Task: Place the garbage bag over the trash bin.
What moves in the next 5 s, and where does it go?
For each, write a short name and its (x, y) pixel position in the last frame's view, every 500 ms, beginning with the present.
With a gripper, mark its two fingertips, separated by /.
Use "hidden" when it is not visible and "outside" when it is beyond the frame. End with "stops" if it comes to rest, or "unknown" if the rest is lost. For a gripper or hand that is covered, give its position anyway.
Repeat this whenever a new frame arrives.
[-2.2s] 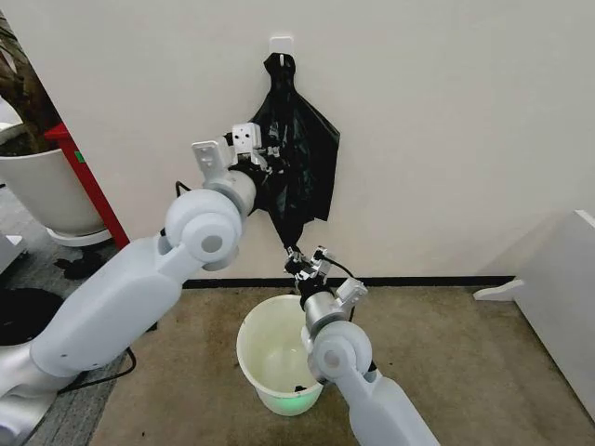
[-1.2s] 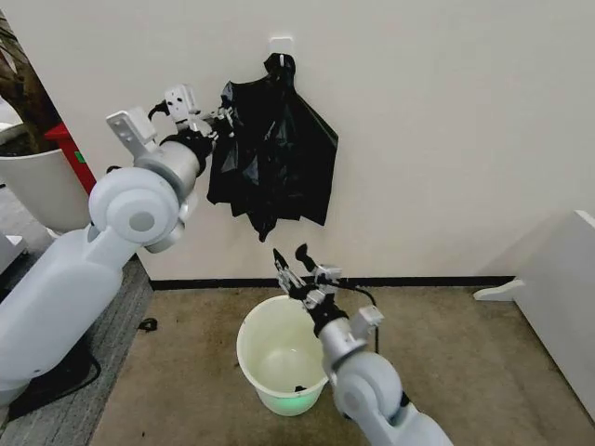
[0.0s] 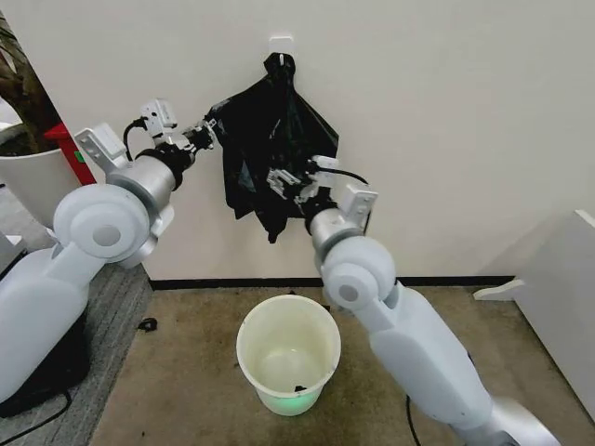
black garbage bag: (273, 151) (271, 153) (269, 154) (270, 163) (275, 185) (291, 222) (300, 262) (300, 302) (294, 341) (293, 364) (293, 371)
robot's left gripper: (215, 115)/(216, 115) (212, 114)/(212, 114) (208, 117)/(208, 116) (205, 121)/(205, 121) (207, 175)/(207, 175) (230, 209)/(231, 209) (229, 255)/(229, 255) (239, 282)/(239, 282) (230, 315)/(230, 315) (221, 341)/(222, 341) (217, 347)/(217, 346)
robot's right gripper: (308, 166)/(274, 160) (295, 163)/(272, 157) (300, 161)/(299, 160) (318, 159)/(317, 159) (328, 203)/(328, 203) (351, 207)/(350, 207) (360, 239)/(360, 239) (339, 288)/(339, 288) (344, 325)/(344, 325) (349, 346)/(349, 346) (351, 352)/(351, 352)

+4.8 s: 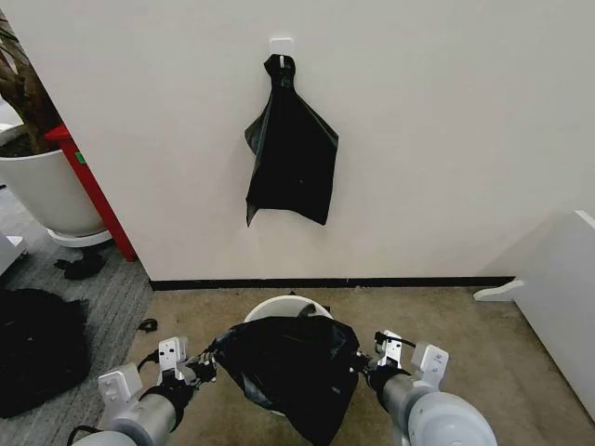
black garbage bag: (293, 369) (294, 374) (294, 374) (291, 372) (288, 372) (286, 370) (284, 363) stops
robot's left gripper: (218, 344)/(218, 344) (211, 350)/(211, 350) (210, 356)/(210, 356) (210, 357)/(210, 357) (208, 355)/(208, 355) (211, 353)/(212, 353) (212, 344)/(213, 344) (218, 342)/(218, 342) (220, 342)/(220, 342) (219, 340)/(223, 341) (203, 329)/(226, 335)
robot's right gripper: (349, 348)/(349, 348) (351, 351)/(351, 351) (351, 356)/(351, 356) (345, 352)/(345, 352) (346, 353)/(346, 353) (342, 348)/(342, 348) (339, 340)/(339, 340) (341, 340)/(341, 340) (340, 339)/(340, 339) (345, 341)/(337, 340) (358, 341)/(334, 339)

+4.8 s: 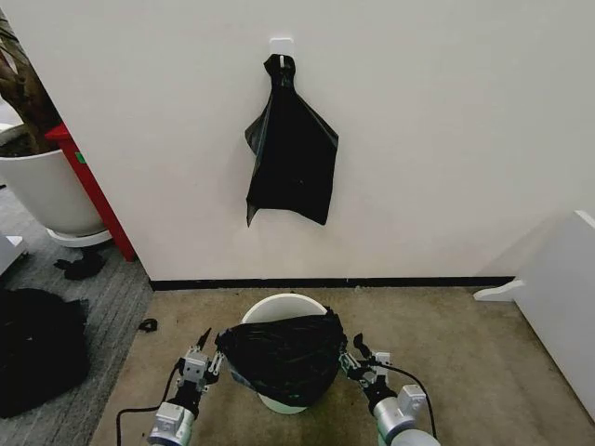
robot's left gripper: (209, 332)/(223, 336) (196, 333)/(229, 343) (197, 331)/(230, 345) (192, 331)/(225, 350) (192, 333)/(226, 351) (190, 328)/(225, 345) (191, 314)/(228, 331) (186, 297)/(227, 308) (157, 294)/(203, 296) (153, 309)/(199, 309) (156, 313)/(203, 313)
robot's right gripper: (353, 340)/(336, 339) (356, 345)/(330, 345) (356, 344)/(331, 341) (357, 342)/(331, 338) (361, 343)/(335, 340) (363, 344)/(343, 345) (376, 341)/(358, 341) (395, 307)/(373, 310) (383, 264)/(354, 274) (362, 261)/(338, 276) (321, 263)/(300, 285)

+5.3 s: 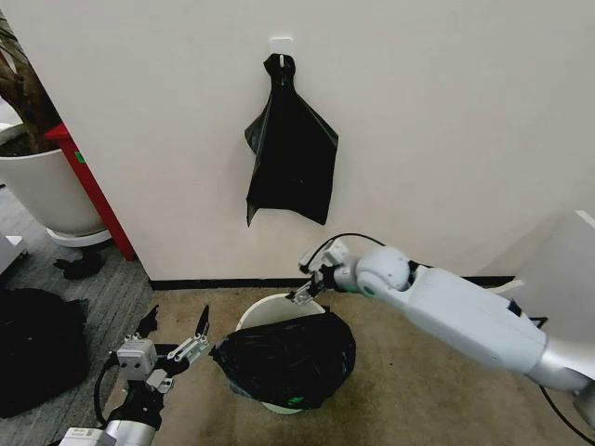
black garbage bag: (288, 360) (288, 360) (288, 358) (285, 362) (284, 349) (303, 330) (303, 326) (303, 330) (303, 336) stops
white plastic trash bin: (286, 352) (286, 352) (286, 351) (284, 353) (286, 337) (307, 322) (312, 325) (314, 331) (317, 336) stops
robot's left gripper: (156, 308)/(203, 308) (157, 301)/(204, 300) (156, 295)/(204, 293) (159, 294)/(205, 292) (161, 296)/(207, 294) (164, 297)/(210, 296) (166, 296)/(212, 296) (166, 299)/(211, 299) (165, 300)/(211, 300) (165, 296)/(211, 296) (168, 291)/(214, 292)
robot's right gripper: (305, 270)/(287, 294) (297, 287)/(282, 312) (295, 297)/(284, 316) (288, 306)/(285, 311) (295, 294)/(295, 295) (335, 283)/(335, 283) (352, 306)/(352, 306) (363, 328)/(363, 328) (362, 337)/(360, 336) (380, 334)/(360, 324) (397, 305)/(361, 295)

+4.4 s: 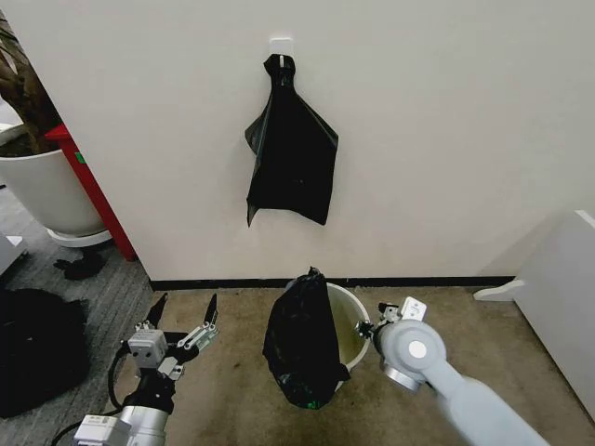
robot's left gripper: (165, 297)/(211, 297) (166, 294)/(212, 294) (181, 285)/(224, 290) (210, 275)/(248, 281) (235, 288)/(272, 292) (242, 308)/(278, 312) (251, 317)/(286, 321) (258, 322)/(293, 326) (260, 324)/(294, 328) (252, 322)/(287, 324) (262, 324)/(296, 326)
robot's right gripper: (374, 337)/(359, 328) (399, 312)/(364, 300) (391, 296)/(354, 292) (394, 304)/(356, 297) (399, 315)/(362, 306) (396, 322)/(360, 312) (395, 327)/(359, 316) (394, 330)/(359, 319) (393, 332)/(358, 321) stops

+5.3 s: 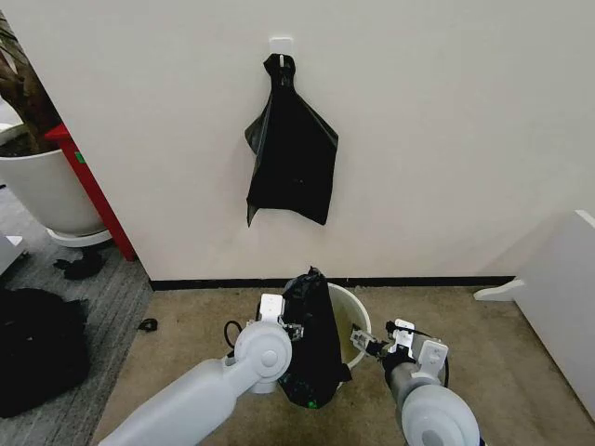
black garbage bag: (307, 340) (307, 339) (299, 340) (299, 343) (298, 337) (290, 308) (284, 304) (282, 305) stops
white plastic trash bin: (320, 340) (321, 340) (316, 341) (322, 346) (318, 338) (311, 309) (305, 308) (304, 310) (303, 313) (300, 314) (297, 315)
robot's left gripper: (260, 324)/(295, 327) (259, 328)/(293, 330) (264, 334)/(285, 335) (275, 337)/(278, 337) (271, 323)/(271, 323) (265, 299)/(265, 299) (261, 294)/(261, 294) (258, 293)/(258, 293) (256, 295)/(256, 295) (253, 295)/(253, 295) (246, 297)/(246, 297)
robot's right gripper: (391, 336)/(356, 324) (391, 339)/(356, 327) (391, 341)/(356, 328) (393, 339)/(358, 327) (402, 308)/(365, 296) (362, 298)/(327, 291) (338, 297)/(305, 292) (315, 301)/(288, 295) (305, 301)/(297, 299) (307, 297)/(306, 297) (336, 298)/(336, 298)

